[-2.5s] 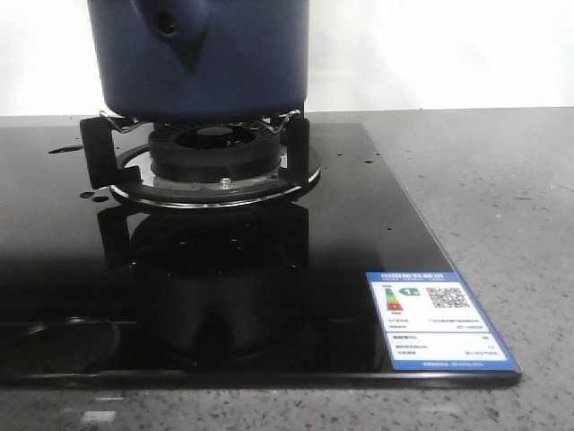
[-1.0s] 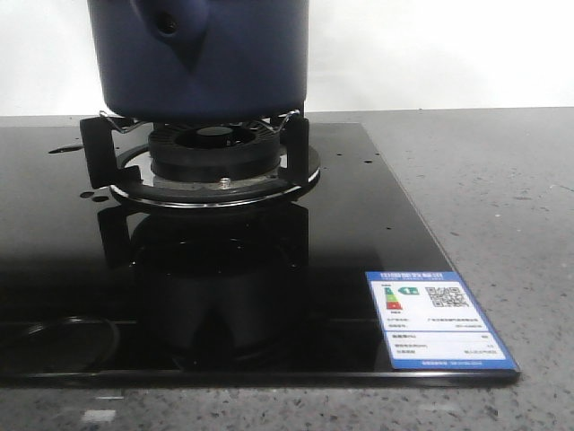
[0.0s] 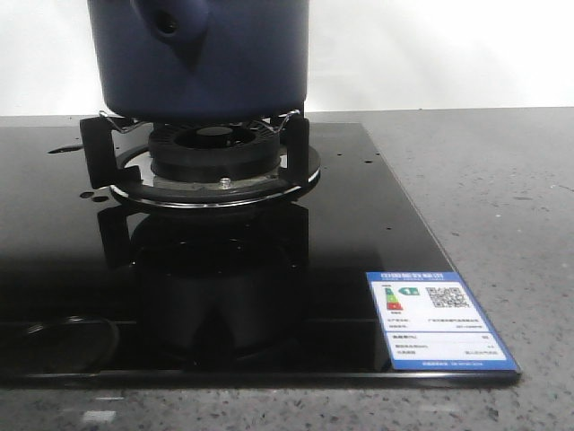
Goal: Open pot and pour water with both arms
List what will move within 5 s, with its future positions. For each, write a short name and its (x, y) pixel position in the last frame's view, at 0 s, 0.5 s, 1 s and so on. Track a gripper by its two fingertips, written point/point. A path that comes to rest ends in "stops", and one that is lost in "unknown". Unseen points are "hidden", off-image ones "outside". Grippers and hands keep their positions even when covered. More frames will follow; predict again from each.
light blue ribbed bowl: hidden hidden hidden hidden (504, 62) (504, 106) (504, 126) stops
right gripper: outside outside outside outside outside (565, 100)/(572, 103) (562, 119)/(572, 122) outside outside outside outside

